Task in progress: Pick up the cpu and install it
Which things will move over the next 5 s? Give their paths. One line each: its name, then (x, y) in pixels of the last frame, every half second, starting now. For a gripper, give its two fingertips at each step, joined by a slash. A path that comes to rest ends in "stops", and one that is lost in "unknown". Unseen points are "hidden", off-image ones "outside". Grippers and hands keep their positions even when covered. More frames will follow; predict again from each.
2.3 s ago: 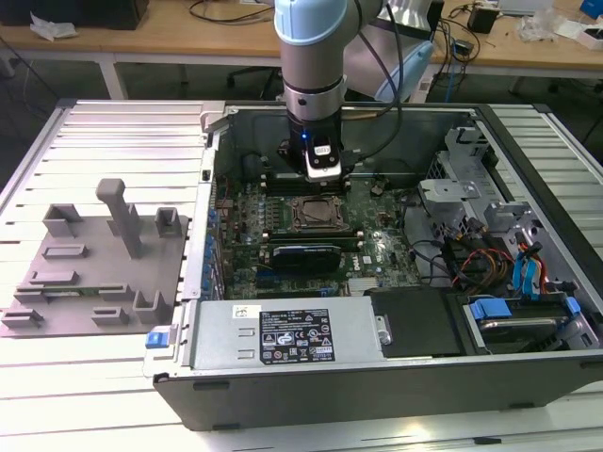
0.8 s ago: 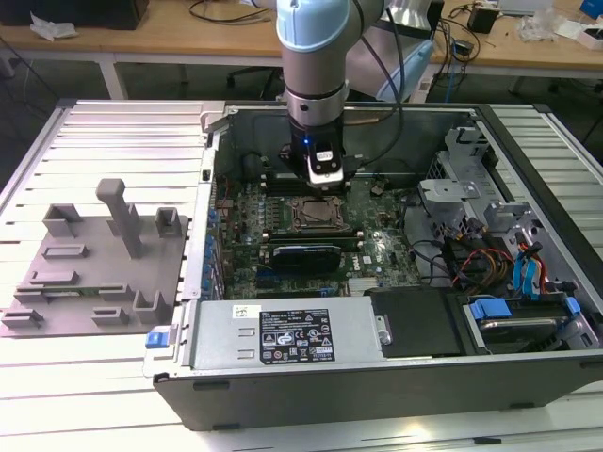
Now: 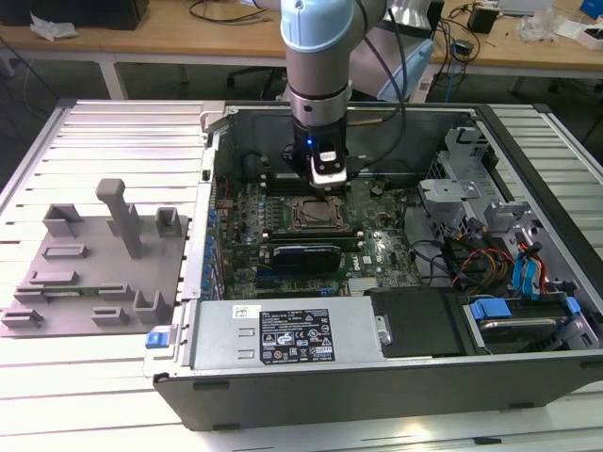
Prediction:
gripper: (322, 197)/(322, 197) (325, 197)/(325, 197) (327, 197)/(327, 197) (329, 195)/(328, 195) (330, 189)/(329, 189) (331, 193)/(330, 193) (332, 200)/(332, 200) (333, 204)/(332, 204) (326, 205)/(326, 205) stops

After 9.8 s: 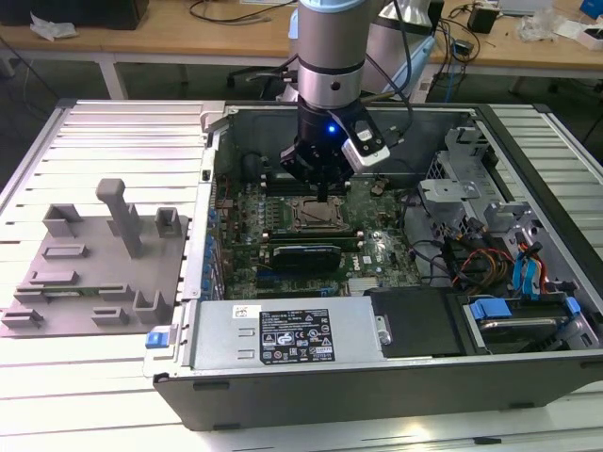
gripper: (321, 200)/(321, 200) (321, 200)/(321, 200) (322, 195)/(322, 195) (322, 197)/(322, 197) (324, 205)/(323, 205) (324, 207)/(323, 207) (323, 207)/(322, 207) (318, 213)/(318, 213) (314, 217)/(314, 217) (309, 222)/(309, 222) (308, 226)/(307, 226)

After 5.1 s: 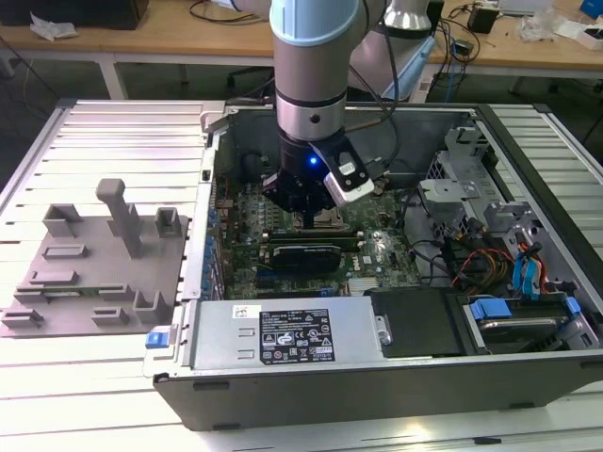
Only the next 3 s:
gripper: (306, 227)/(306, 227) (299, 229)/(298, 229) (295, 229)/(295, 229) stops

